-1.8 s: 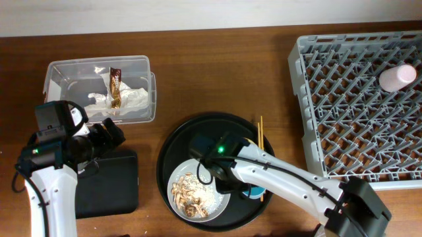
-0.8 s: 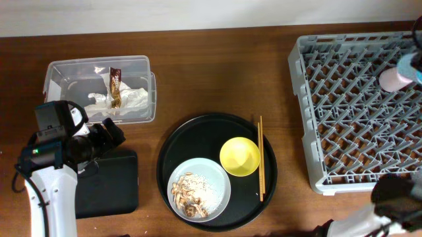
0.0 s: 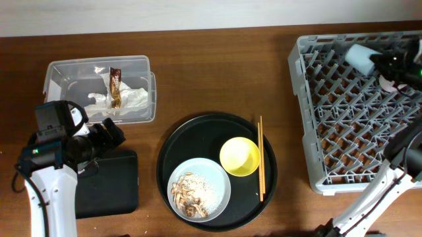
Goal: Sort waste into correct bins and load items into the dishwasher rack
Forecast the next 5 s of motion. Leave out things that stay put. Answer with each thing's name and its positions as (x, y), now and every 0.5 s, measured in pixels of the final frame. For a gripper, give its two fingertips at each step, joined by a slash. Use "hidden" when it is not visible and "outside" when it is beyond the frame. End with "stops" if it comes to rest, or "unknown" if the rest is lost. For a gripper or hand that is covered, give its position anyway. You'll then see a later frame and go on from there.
light blue cup: (361, 59) (373, 64) (353, 57) (351, 60) (349, 58) (350, 66) (354, 80) (350, 86) stops
robot's right gripper: (371, 58)/(371, 58) (377, 65)/(377, 67) (359, 54)/(359, 54) (358, 58)/(358, 58) (353, 56)/(353, 56) (360, 70)/(360, 72) (384, 65)/(386, 71) (351, 51)/(358, 56) (269, 93)/(285, 94) (211, 141)/(227, 135) (217, 153)/(228, 153)

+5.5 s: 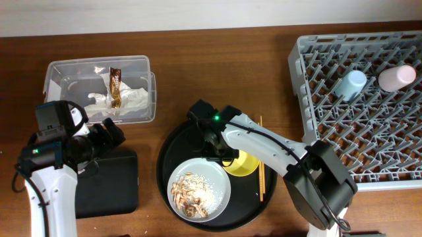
yellow bowl: (240, 157) (240, 157) (240, 157) (240, 157) (249, 140) (278, 119) (382, 101) (398, 99) (391, 102) (386, 105) (384, 105)
robot's right gripper: (214, 158)/(220, 158) (217, 154)/(223, 154) (217, 153)/(223, 154) (219, 153)/(225, 153) (218, 151)/(219, 151) (266, 104)/(266, 104) (398, 86)/(398, 86) (387, 72)/(387, 72) (394, 81)/(393, 83) (418, 97)/(415, 103) outside

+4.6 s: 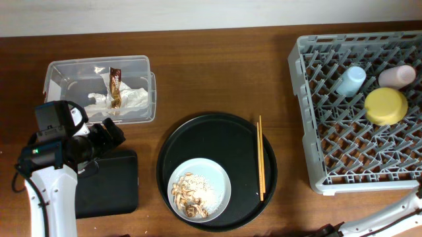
wooden chopstick: (260, 161) (260, 161) (260, 161) (260, 161) (260, 161) (260, 161) (260, 161) (260, 161) (260, 161) (252, 162) (250, 163)
robot's right gripper: outside/(421, 101) outside (396, 99)/(396, 99) (392, 105)/(392, 105) (400, 107)/(400, 107) (392, 94)/(392, 94) (285, 108)/(317, 112) (242, 137)/(262, 136) (244, 150)/(259, 150) (246, 151)/(261, 152) (244, 144)/(259, 144)

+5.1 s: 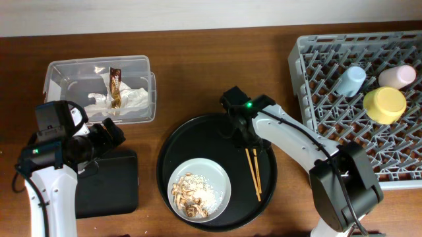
wooden chopstick: (255, 155) (255, 155) (257, 155) (258, 144) (314, 87) (323, 76) (312, 87) stops
wooden chopstick: (250, 163) (250, 163) (249, 163) (233, 165) (233, 165) (233, 165) (233, 165) (233, 165) (233, 165) (241, 167) (308, 110)
robot's right gripper: (244, 143)/(259, 144) (246, 147)/(259, 147) (248, 146)/(258, 146) (258, 135)/(259, 135) (328, 57)/(329, 57) (311, 70)/(314, 70) (294, 90)/(305, 92) (239, 122)/(262, 122) (232, 149)/(244, 150) (242, 154)/(242, 154) (309, 79)/(309, 79)

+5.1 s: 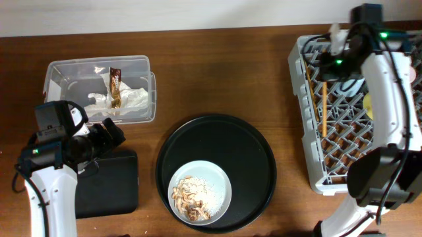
wooden chopstick: (324, 96) (317, 97) (314, 94) hidden (313, 91) stops
robot's left gripper: (94, 154)/(121, 133) (94, 154)/(121, 133) (94, 154)/(121, 133) (94, 154)/(121, 133) (94, 154)/(121, 133) (117, 154)/(140, 133) (198, 164)/(230, 168) (200, 169)/(236, 174) (207, 177)/(238, 175) (217, 187)/(237, 186) (226, 187)/(235, 186)
robot's right gripper: (324, 74)/(324, 74) (320, 71)/(325, 71) (289, 85)/(314, 92) (276, 110)/(307, 111) (316, 118)/(351, 129) (320, 118)/(356, 130) stops

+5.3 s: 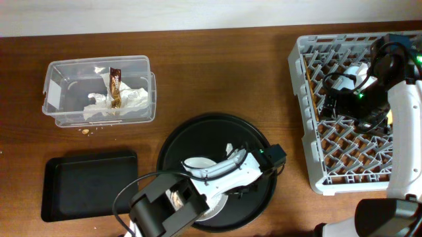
pale grey plate: (197, 189) (194, 190) (183, 178) (139, 163) (103, 152) (99, 153) (99, 158) (103, 163) (99, 160) (93, 158) (92, 157)
rice and food scraps: (189, 196) (185, 196) (177, 184) (137, 171) (104, 161) (95, 167) (93, 177) (95, 184) (97, 186) stops
robot's left gripper: (226, 189)/(232, 188) (223, 190)/(223, 190) (212, 177)/(212, 177) (157, 135)/(157, 135) (127, 128)/(127, 128) (114, 125)/(114, 125) (106, 132)/(106, 132) (98, 137)/(98, 137) (89, 136)/(89, 136) (81, 137)/(81, 137) (81, 136)/(81, 136)

